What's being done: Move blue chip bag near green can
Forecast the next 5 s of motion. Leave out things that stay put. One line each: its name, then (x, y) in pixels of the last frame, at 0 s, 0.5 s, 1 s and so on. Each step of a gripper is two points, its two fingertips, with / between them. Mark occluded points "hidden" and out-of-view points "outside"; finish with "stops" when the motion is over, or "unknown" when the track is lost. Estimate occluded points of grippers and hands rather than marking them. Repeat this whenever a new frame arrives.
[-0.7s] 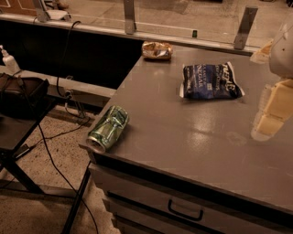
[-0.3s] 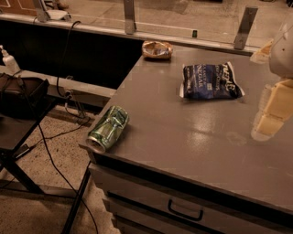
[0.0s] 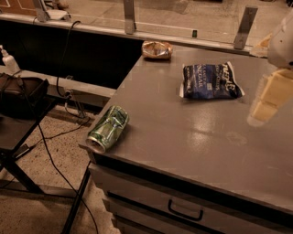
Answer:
blue chip bag: (211, 82) (211, 82) (210, 82) (210, 83) (209, 83) (207, 82) (205, 80) (195, 72) (184, 72) (177, 82) (174, 86)
robot gripper: (254, 124)/(251, 53) (235, 101)/(241, 47) (222, 93)/(230, 54) (211, 93)/(219, 67) (207, 91)/(213, 76) (206, 89)/(210, 79) (205, 85)/(208, 76) (198, 76)/(201, 68) (188, 76)/(190, 68) (180, 85)/(182, 77) (177, 89)/(179, 80)

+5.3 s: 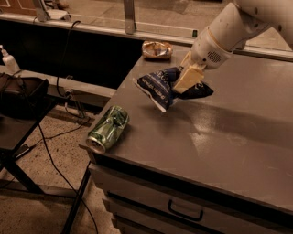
blue chip bag: (172, 88) (165, 95) (162, 97) (160, 97) (158, 93) (158, 84) (156, 83) (153, 86) (149, 89) (145, 91) (142, 92)
robot gripper: (175, 90)/(177, 81) (168, 98)/(170, 88) (165, 100)/(167, 90) (164, 103)/(165, 89) (163, 107)/(164, 82) (167, 112)/(165, 71) (170, 114)/(164, 68) (171, 115)/(161, 70) (172, 117)/(157, 73) (171, 117)/(153, 73) (169, 116)/(150, 73)

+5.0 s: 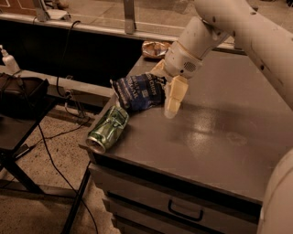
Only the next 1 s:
robot gripper: (169, 116)/(150, 73) (173, 114)/(155, 68) (178, 112)/(159, 64)

